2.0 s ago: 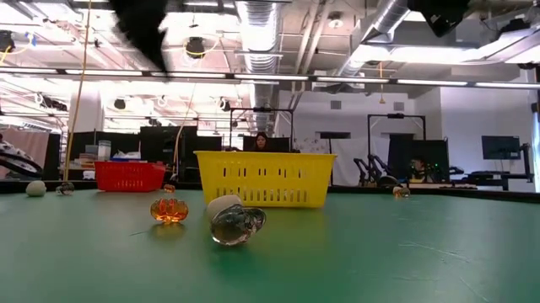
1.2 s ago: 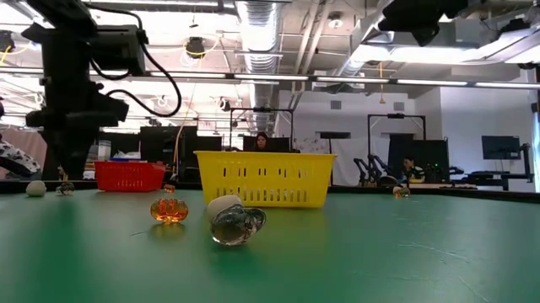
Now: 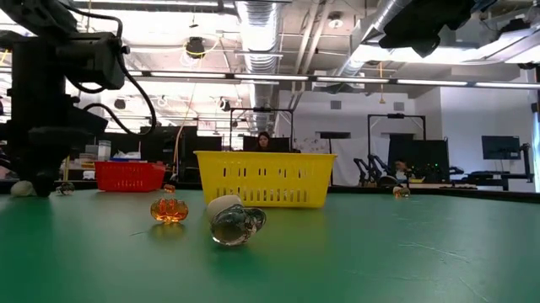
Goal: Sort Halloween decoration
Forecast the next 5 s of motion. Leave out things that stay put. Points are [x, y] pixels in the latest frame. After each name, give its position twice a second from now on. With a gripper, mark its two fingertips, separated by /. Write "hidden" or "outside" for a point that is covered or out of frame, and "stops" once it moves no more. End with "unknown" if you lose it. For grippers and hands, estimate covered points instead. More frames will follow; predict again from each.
white skull ornament: [24, 189] [18, 190] [12, 190] [10, 191] [13, 191] [14, 192] [16, 192] [20, 190] [68, 165] [216, 96] hidden
robot's left gripper: [21, 192]/[32, 196] [5, 194]/[16, 197] outside/[6, 184] outside outside outside outside [1, 193]/[1, 195] [76, 179]/[77, 173] [245, 108]/[247, 100] [259, 100]/[260, 92]

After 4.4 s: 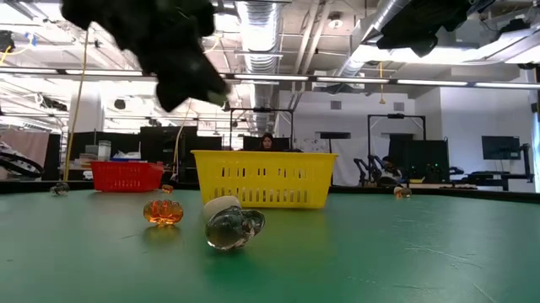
robot's left gripper: [227, 98]/[227, 89] [262, 114]/[265, 108] [131, 100]/[115, 92] outside outside outside outside outside outside outside outside

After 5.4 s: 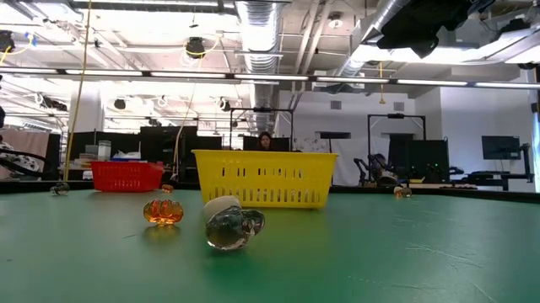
orange pumpkin ornament: hidden hidden hidden hidden [135, 139] [129, 151] hidden hidden hidden hidden hidden
white skull ornament: hidden hidden hidden hidden hidden hidden hidden hidden [421, 190] [433, 190] [434, 190]
robot's left gripper: outside outside outside outside [145, 142]/[146, 145] [130, 152]/[135, 154] [159, 140]/[170, 141] [189, 119]/[196, 115] [187, 130]/[193, 127] [183, 138]/[188, 135] [183, 138]/[188, 135]
robot's right gripper: [383, 30]/[378, 44] [383, 30]/[378, 44] [383, 30]/[378, 44] [382, 27]/[377, 41] [377, 31]/[373, 44] [378, 32]/[374, 45] [353, 55]/[356, 66] [329, 150]/[337, 152] [385, 186]/[395, 186] [385, 177]/[395, 177] [314, 165]/[323, 168]

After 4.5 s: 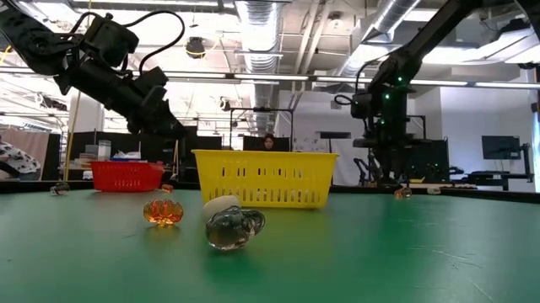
yellow plastic basket: [264, 178] [264, 178] [264, 178] [264, 178] [264, 178] [264, 178] [262, 178] [251, 178] stops
robot's left gripper: [183, 138]/[188, 135] [183, 138]/[188, 135] [187, 129]/[193, 125] [191, 120]/[197, 117] stops
robot's right gripper: [385, 177]/[395, 176] [308, 163]/[318, 167] [277, 147]/[288, 152] [273, 158]/[285, 162] [271, 183]/[282, 185] [273, 192]/[285, 194] [266, 161]/[276, 167] [267, 160]/[277, 166] [281, 168]/[293, 171] [287, 166]/[298, 167] [282, 170]/[303, 175]

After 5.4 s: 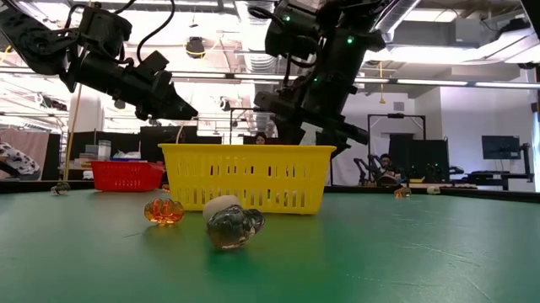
robot's left gripper: [192, 118]/[197, 115] [192, 118]/[197, 115] [192, 118]/[197, 115] [192, 118]/[197, 115] [192, 118]/[197, 115] [194, 121]/[190, 118] [204, 142]/[183, 144] [221, 191]/[200, 191] [204, 206]/[197, 206] [191, 117]/[182, 117] [217, 90]/[204, 92]
robot's right gripper: [280, 169]/[307, 176] [278, 194]/[305, 198] [285, 195]/[301, 197] [258, 146]/[263, 149] [252, 118]/[257, 124] [255, 131]/[260, 134] [262, 137]/[267, 140] [269, 142]/[273, 144] stops

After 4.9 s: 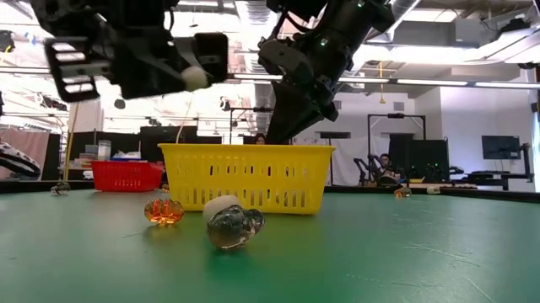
smoky clear skull ornament: [60, 189] [60, 189] [60, 189] [60, 189] [60, 189] [71, 179] [125, 132] [180, 84] hidden hidden hidden
robot's left gripper: [203, 79]/[190, 80] [252, 110]/[238, 111] [213, 100]/[192, 100] [100, 162]/[110, 161] [60, 180]/[74, 183] [58, 194]/[72, 196] [63, 195]/[67, 195] [180, 105]/[180, 98] [310, 50]/[309, 39] outside outside
robot's right gripper: [270, 141]/[273, 143] [275, 144]/[279, 146] [290, 152]/[293, 153] [288, 143]/[290, 143] [286, 144]/[287, 144] [286, 144]/[287, 144] [288, 145]/[289, 145] [304, 108]/[306, 108] [368, 75]/[371, 76] [401, 76]/[404, 78] [400, 75]/[403, 77]

